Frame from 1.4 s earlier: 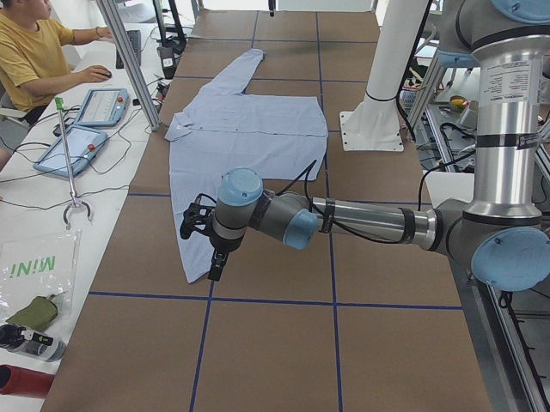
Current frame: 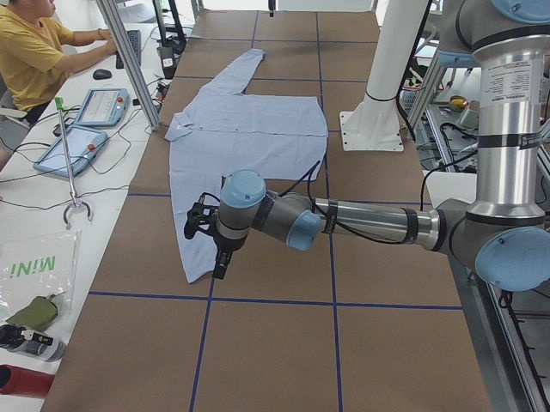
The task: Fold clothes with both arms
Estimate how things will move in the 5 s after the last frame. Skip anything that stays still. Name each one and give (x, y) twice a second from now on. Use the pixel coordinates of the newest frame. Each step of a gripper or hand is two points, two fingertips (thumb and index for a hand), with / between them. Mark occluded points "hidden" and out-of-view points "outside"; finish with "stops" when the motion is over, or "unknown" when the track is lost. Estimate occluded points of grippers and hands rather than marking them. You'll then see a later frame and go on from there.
robot's right gripper: (273, 17)/(274, 10) (270, 23)/(273, 16) (261, 41)/(266, 35) (260, 50)/(266, 45) (262, 55)/(267, 49) (263, 55)/(265, 52) (263, 54)/(265, 52) (261, 53)/(261, 53) (246, 54)/(246, 54) (233, 79)/(233, 79) (218, 108)/(218, 108)

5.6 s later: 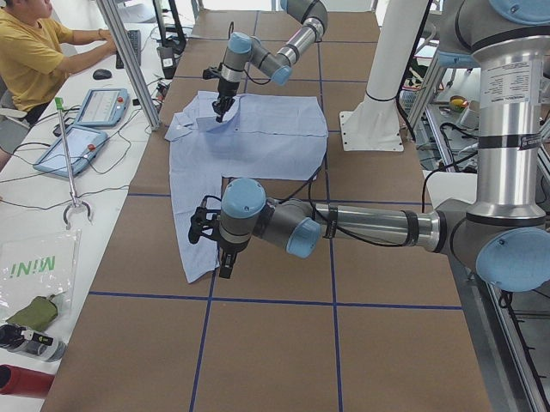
robot's left gripper: (225, 271)/(232, 242) (223, 267)/(231, 238) (219, 266)/(227, 238) (212, 269)/(216, 243) (202, 275)/(206, 254) (205, 273)/(208, 257) (208, 276)/(211, 262) (209, 276)/(211, 266) (210, 269)/(210, 267) (198, 230)/(198, 229) (204, 159)/(204, 159)
robot's right gripper: (219, 122)/(219, 122) (220, 126)/(222, 125) (215, 126)/(229, 122) (220, 109)/(233, 107) (226, 96)/(238, 95) (226, 95)/(238, 93) (226, 95)/(238, 94) (226, 94)/(239, 93) (226, 94)/(239, 93) (231, 85)/(243, 84) (236, 68)/(246, 66)

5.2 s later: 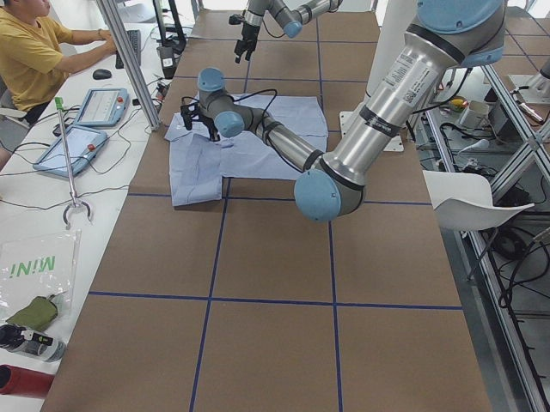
robot's left gripper: (213, 139)/(213, 139) (226, 107)/(226, 106) (229, 99)/(229, 99) (233, 96)/(233, 96) (238, 92)/(238, 92) (240, 93)/(237, 89) (246, 98)/(242, 89) (255, 116)/(253, 105) (255, 131)/(254, 119) (254, 137)/(253, 125) (254, 139)/(253, 125)
robot's right gripper: (238, 63)/(247, 61) (243, 56)/(251, 53) (244, 55)/(252, 51) (248, 55)/(255, 50) (252, 53)/(259, 48) (253, 52)/(260, 47) (259, 59)/(267, 54) (285, 79)/(294, 75) (309, 93)/(319, 88) (314, 97)/(323, 93) (314, 100)/(323, 95)

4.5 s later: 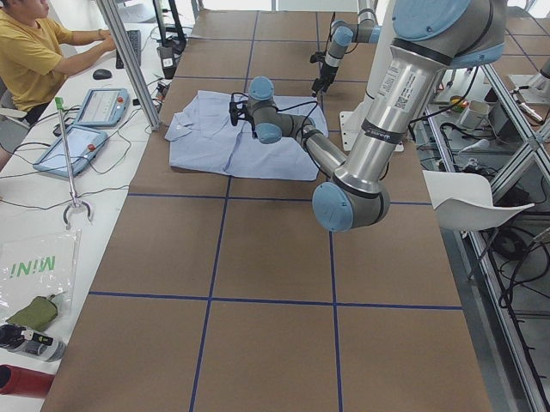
hand on the right: (113, 39)/(119, 40) (114, 43)/(120, 46) (115, 48)/(121, 51) (115, 51)/(121, 55) (115, 44)/(121, 46) (115, 43)/(121, 45) (115, 43)/(121, 45) (115, 43)/(121, 45) (115, 44)/(121, 46) (114, 51)/(120, 55) (114, 51)/(120, 55)
robot's right gripper: (314, 97)/(323, 92) (314, 100)/(323, 95) (312, 100)/(321, 96) (313, 100)/(317, 98) stops

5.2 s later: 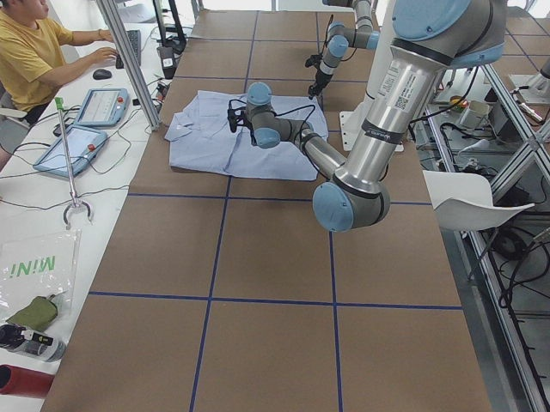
hand on the right: (114, 50)/(120, 54) (114, 45)/(120, 48) (114, 41)/(120, 43) stops
robot's left gripper: (254, 144)/(251, 129) (254, 143)/(251, 129) (253, 143)/(251, 129) (254, 143)/(251, 128) (269, 156)/(265, 137) (298, 173)/(293, 156) (311, 182)/(305, 167) (311, 184)/(306, 172) (312, 183)/(308, 173) stops

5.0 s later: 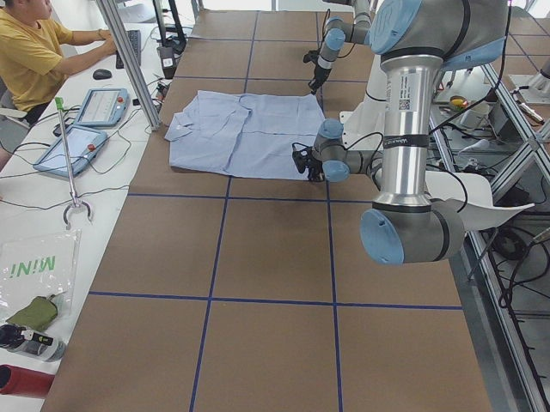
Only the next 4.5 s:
light blue shirt: (247, 136) (247, 136) (249, 135) (252, 135) (253, 134) (254, 133) (243, 133) (235, 133) (231, 134) (227, 134)
robot's left gripper: (311, 181)/(309, 176) (311, 175)/(311, 175) (312, 173)/(312, 173) (319, 165)/(319, 165) (333, 150)/(333, 150) (321, 134)/(321, 134) (282, 125)/(282, 125) (245, 124)/(245, 124) (222, 132)/(222, 132) (206, 145)/(206, 145)
robot's right gripper: (313, 94)/(313, 94) (313, 94)/(313, 94) (312, 94)/(313, 94) (314, 90)/(314, 90) (322, 82)/(323, 81) (308, 73)/(308, 73) (283, 54)/(283, 54) (265, 44)/(265, 44) (245, 51)/(245, 51) (228, 66)/(228, 66)

